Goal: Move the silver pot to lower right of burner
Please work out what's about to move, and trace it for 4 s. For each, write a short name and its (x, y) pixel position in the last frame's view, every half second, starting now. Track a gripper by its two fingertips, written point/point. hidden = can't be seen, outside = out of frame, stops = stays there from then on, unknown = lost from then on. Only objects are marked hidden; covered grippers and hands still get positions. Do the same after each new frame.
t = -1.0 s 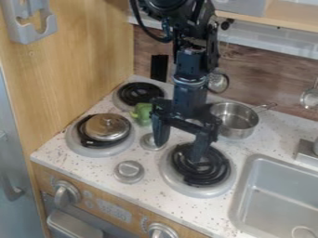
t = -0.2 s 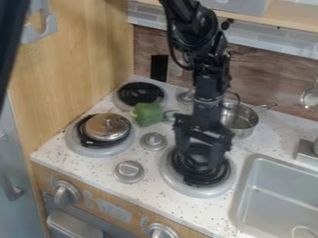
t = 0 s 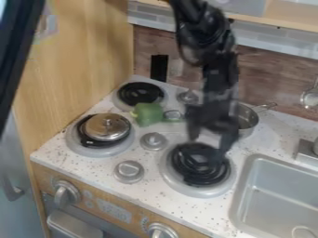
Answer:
silver pot: (234, 120) (234, 120) (234, 120) (232, 119) (231, 119) (229, 118) (216, 132) (201, 149) (192, 159)
black robot gripper: (193, 141)/(220, 156) (218, 123)/(247, 139) (239, 126)/(267, 140) (242, 126)/(263, 137) (245, 127)/(258, 135) (247, 128)/(253, 132) (236, 145)/(241, 149) (221, 165)/(226, 170) (212, 178)/(217, 183)

